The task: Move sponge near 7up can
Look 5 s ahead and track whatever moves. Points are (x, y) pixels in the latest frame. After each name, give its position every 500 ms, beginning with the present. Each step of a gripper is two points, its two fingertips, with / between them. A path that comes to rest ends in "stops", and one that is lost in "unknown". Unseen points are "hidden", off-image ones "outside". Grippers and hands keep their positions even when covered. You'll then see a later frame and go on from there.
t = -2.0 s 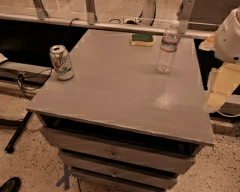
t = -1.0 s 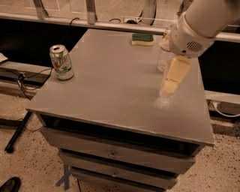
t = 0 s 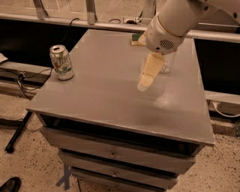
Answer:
robot gripper: (141, 88)/(139, 40) (131, 75)/(135, 32) (124, 64)/(132, 27) (120, 59)/(130, 25) (118, 54)/(130, 24) (120, 51)/(135, 25) (120, 49)/(138, 25) (118, 45)/(138, 25) (116, 45)/(136, 26) (117, 45)/(135, 28) (121, 44)/(133, 32)

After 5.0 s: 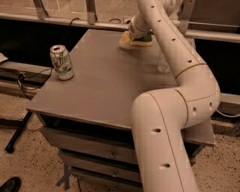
green and yellow sponge: (141, 40) (132, 40) (127, 38) (125, 39) (120, 44) (114, 51) (107, 59) (100, 63) (95, 66) (92, 68) (92, 69)
robot gripper: (121, 44)/(133, 32) (122, 40)/(126, 35) (118, 35)/(122, 32) (116, 35)/(120, 32) (112, 38)/(115, 34) (104, 46)/(107, 41) (95, 57)/(98, 52) (88, 62)/(90, 56) (83, 65)/(85, 59) (80, 68)/(82, 62) (76, 72)/(83, 60)

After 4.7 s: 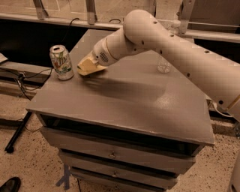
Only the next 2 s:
robot gripper: (80, 69)/(82, 62) (74, 74)/(84, 59) (83, 76)/(98, 54) (100, 78)/(118, 48) (117, 80)/(138, 42)

